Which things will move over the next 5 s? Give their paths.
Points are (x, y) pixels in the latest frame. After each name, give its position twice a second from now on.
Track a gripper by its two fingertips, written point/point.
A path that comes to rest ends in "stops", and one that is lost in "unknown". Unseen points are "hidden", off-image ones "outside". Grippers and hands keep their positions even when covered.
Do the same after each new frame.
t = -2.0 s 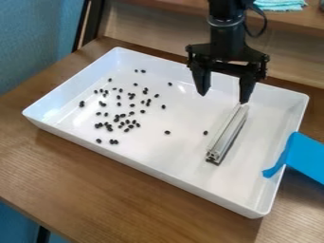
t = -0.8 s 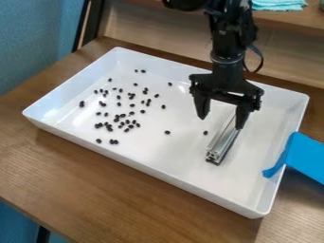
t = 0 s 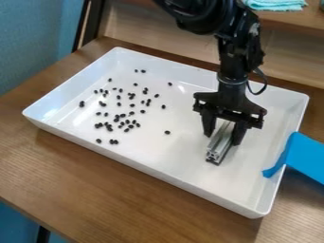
silver aluminium bar: (227, 133) (206, 126) (182, 117) (155, 108) (115, 101) (85, 98) (88, 83) (105, 93) (114, 112) (124, 118) (133, 119)
black beans: (125, 110) (125, 109) (124, 109) (121, 108) (109, 103) (90, 102) (86, 102) stops
black robot gripper: (208, 136)/(235, 145) (197, 127)/(215, 133) (174, 118)/(191, 123) (148, 108)/(164, 114) (111, 100)/(126, 106) (76, 95)/(92, 103) (79, 81)/(96, 89) (94, 92)/(112, 99) (103, 111)/(122, 118) (112, 117)/(131, 123) (123, 119)/(142, 125)

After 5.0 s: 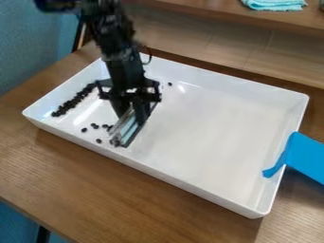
silver aluminium bar: (133, 119) (134, 124) (123, 122) (97, 113) (84, 105) (78, 100) (101, 93) (155, 84) (176, 93) (177, 97) (158, 87)
black robot gripper: (123, 119)/(142, 125) (124, 123)/(143, 129) (113, 121)/(131, 127) (87, 111)/(105, 117) (74, 103)/(91, 111) (66, 97)/(84, 105) (91, 90)/(109, 97) (146, 82)/(164, 86) (168, 93)/(185, 97) (168, 99)/(185, 103) (150, 88)/(166, 92)

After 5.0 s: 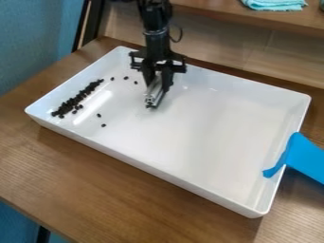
silver aluminium bar: (158, 87) (142, 87) (145, 83) (127, 79) (111, 84) (109, 77) (116, 84) (116, 103) (110, 111) (94, 109) (72, 102)
black beans: (83, 98) (83, 98) (87, 95) (86, 94) (78, 100) (77, 101) stops
black robot gripper: (150, 88)/(166, 92) (135, 86)/(150, 90) (137, 83)/(151, 87) (119, 79)/(134, 83) (103, 83)/(118, 88) (99, 76)/(116, 82) (105, 82)/(124, 89) (106, 101)/(124, 108) (100, 108)/(118, 115) (85, 106)/(102, 113) (62, 96)/(79, 105)

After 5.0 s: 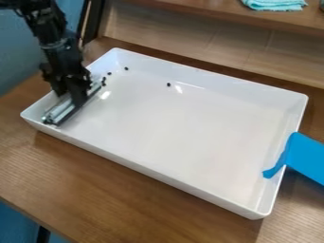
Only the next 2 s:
silver aluminium bar: (72, 102) (119, 84) (160, 83) (164, 90) (167, 95)
black robot gripper: (62, 96)/(79, 105) (109, 81)/(126, 88) (152, 81)/(169, 86) (156, 90)/(173, 94) (159, 95)/(175, 99)

